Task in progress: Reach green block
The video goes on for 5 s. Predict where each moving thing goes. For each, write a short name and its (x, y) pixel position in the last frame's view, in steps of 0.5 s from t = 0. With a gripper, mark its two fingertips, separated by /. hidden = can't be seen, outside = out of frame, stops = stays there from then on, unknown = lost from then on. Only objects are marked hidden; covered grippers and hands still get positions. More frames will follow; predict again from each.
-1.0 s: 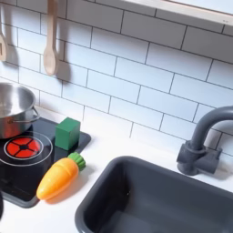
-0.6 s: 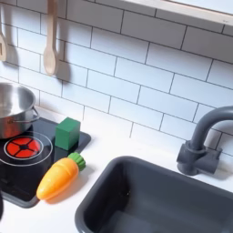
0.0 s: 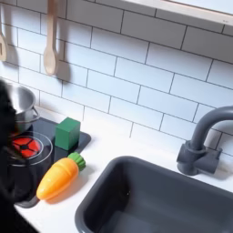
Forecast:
black robot gripper: outside outside (7, 184)/(63, 198) (14, 165)/(66, 179) (19, 144)/(64, 157) (22, 130)/(62, 142) (32, 122)/(69, 133) (38, 117)/(73, 129) (43, 114)/(76, 125) (41, 120)/(73, 131) (39, 125)/(70, 137)

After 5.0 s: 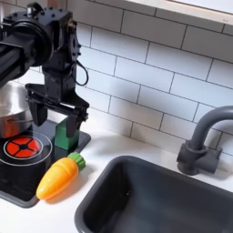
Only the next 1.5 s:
black robot gripper: (39, 125)/(70, 137) (41, 129)/(71, 140) (43, 132)/(73, 144) (50, 135)/(80, 146)

